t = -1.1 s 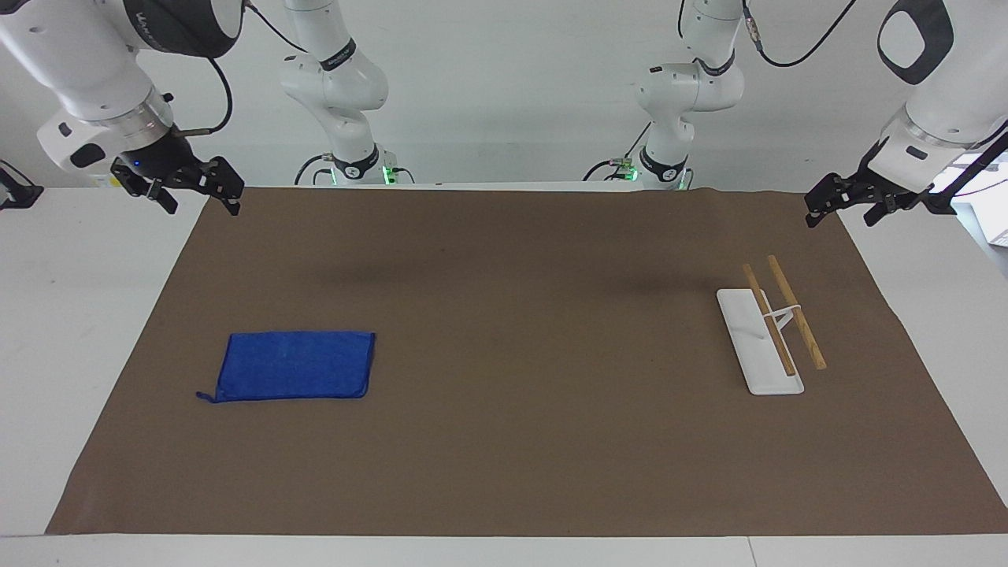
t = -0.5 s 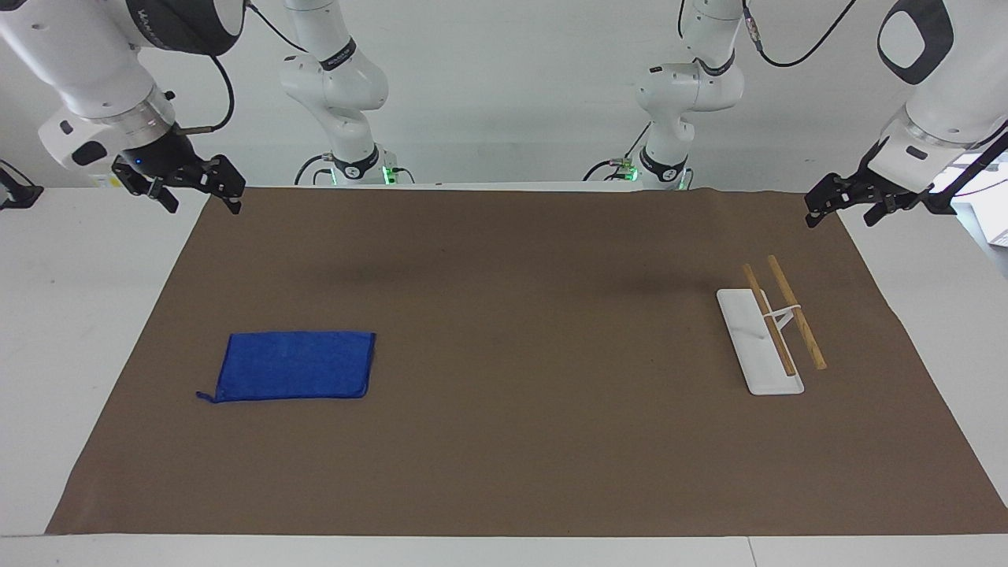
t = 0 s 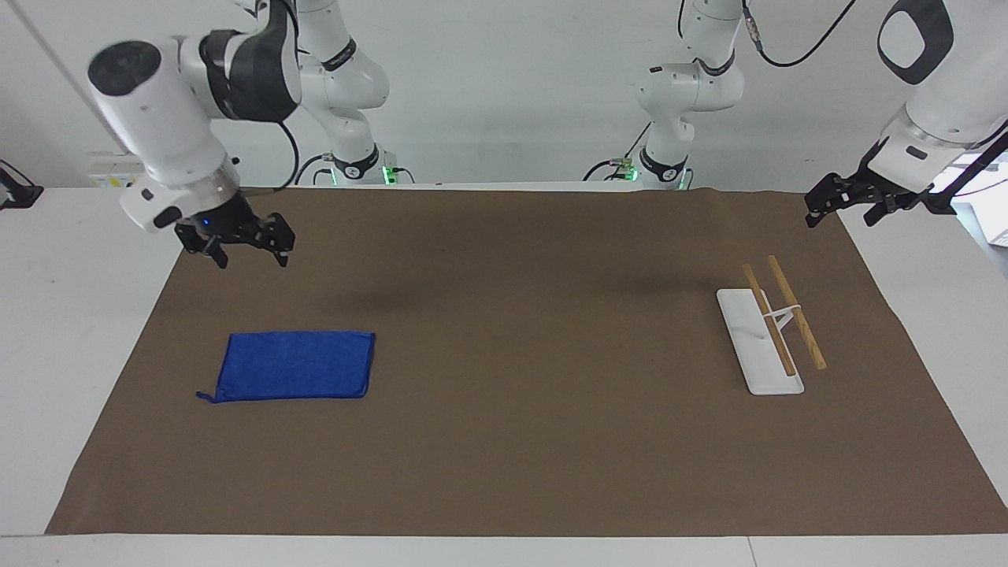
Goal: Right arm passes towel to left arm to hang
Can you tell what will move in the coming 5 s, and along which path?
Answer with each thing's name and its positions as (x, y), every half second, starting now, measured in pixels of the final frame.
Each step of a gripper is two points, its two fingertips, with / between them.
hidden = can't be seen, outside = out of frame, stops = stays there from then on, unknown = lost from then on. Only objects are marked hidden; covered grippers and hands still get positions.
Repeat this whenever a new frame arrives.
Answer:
blue towel: (296, 365) (296, 365) (296, 365) (296, 364) (329, 356) (451, 335) (555, 310) (571, 301) stops
robot's left gripper: (814, 222)/(868, 220) (813, 222)/(868, 220) (812, 222)/(866, 221) (814, 222)/(868, 220) (814, 222)/(868, 220) (805, 250)/(848, 232) (702, 305)/(715, 271) (630, 301)/(636, 265) (604, 299)/(609, 272) (615, 301)/(621, 277) (618, 299)/(623, 278)
robot's right gripper: (226, 262)/(282, 261) (278, 328)/(323, 326) (288, 345)/(328, 343) (300, 346)/(319, 345) (321, 334)/(323, 334) (454, 304)/(456, 304) (564, 281)/(565, 282) (577, 275)/(578, 276) (589, 270)/(590, 271) stops

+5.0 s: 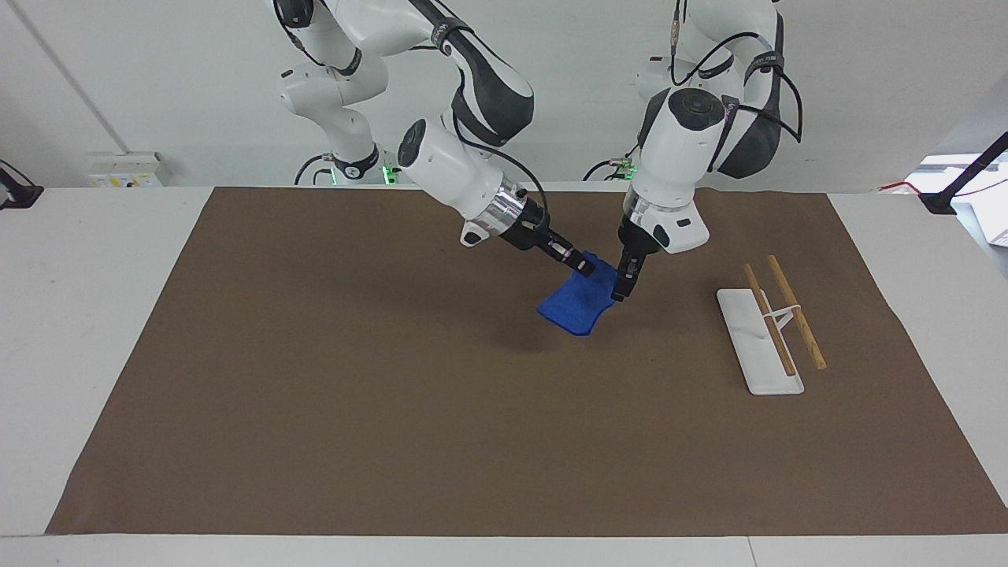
blue towel: (578, 298) (578, 298) (602, 294) (646, 286) (742, 300) (786, 300) (795, 299) (770, 306) stops
robot's left gripper: (618, 300)/(623, 278) (618, 290)/(618, 288) (620, 289)/(621, 288) (668, 256)/(668, 256) (787, 262)/(787, 261) (869, 263)/(869, 262) (888, 271)/(887, 271) (873, 288)/(864, 278) (888, 293)/(853, 264) (870, 260)/(855, 223) (820, 227)/(860, 208)
robot's right gripper: (589, 270)/(590, 271) (589, 270)/(590, 271) (587, 270)/(591, 273) (480, 311)/(515, 314) (307, 316)/(357, 314) (198, 189)/(262, 193) (187, 189)/(249, 194) (188, 186)/(248, 190) (200, 187)/(258, 189) stops

